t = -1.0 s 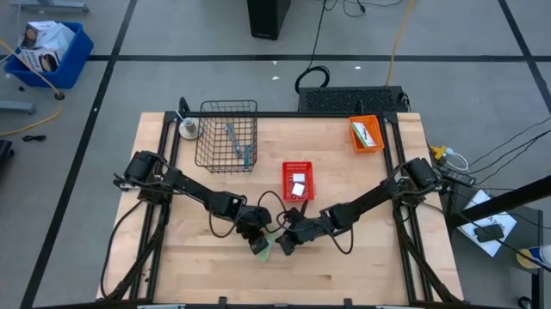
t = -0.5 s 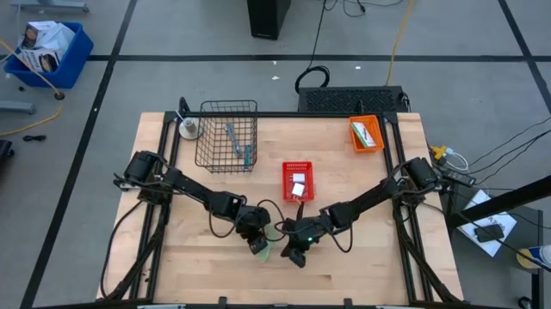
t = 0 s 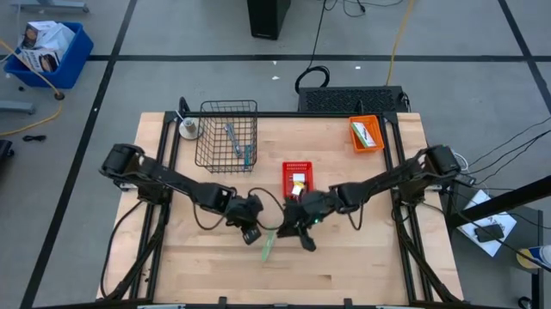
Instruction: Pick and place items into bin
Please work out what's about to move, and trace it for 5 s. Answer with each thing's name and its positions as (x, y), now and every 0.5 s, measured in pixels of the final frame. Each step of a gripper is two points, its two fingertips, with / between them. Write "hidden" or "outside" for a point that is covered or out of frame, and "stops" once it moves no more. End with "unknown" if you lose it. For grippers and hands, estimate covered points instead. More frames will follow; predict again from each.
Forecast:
light green flat stick: (269, 245) (269, 245) (269, 245) (269, 245) (268, 230) (276, 209) (317, 162) (357, 114) (359, 121) hidden hidden
robot's left gripper: (257, 228)/(257, 230) (242, 208)/(243, 208) (236, 198)/(237, 199) (236, 198)/(237, 199) (236, 198)/(237, 199) (236, 197)/(237, 198) (244, 198)/(244, 199) (246, 196)/(247, 197) (246, 198)/(247, 198) (247, 195)/(247, 196) (254, 193)/(254, 194)
robot's right gripper: (278, 238)/(277, 236) (281, 225)/(276, 214) (281, 229)/(274, 219) (276, 232)/(268, 222) (274, 240)/(268, 234) (279, 209)/(279, 207) (321, 153)/(323, 152) (364, 127)/(366, 126) (366, 131)/(367, 130) (359, 132)/(368, 126) (322, 155)/(325, 149)

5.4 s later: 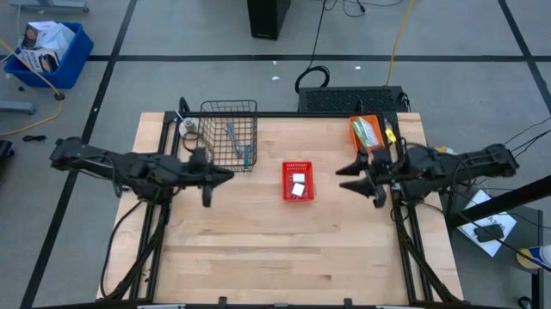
robot's left gripper: (238, 174)/(238, 176) (217, 175)/(217, 176) (206, 166)/(206, 168) (209, 170)/(209, 171) stops
robot's right gripper: (339, 182)/(336, 172) (356, 199)/(350, 187) (369, 187)/(364, 175) (353, 185)/(352, 173) (349, 188)/(349, 176) stops

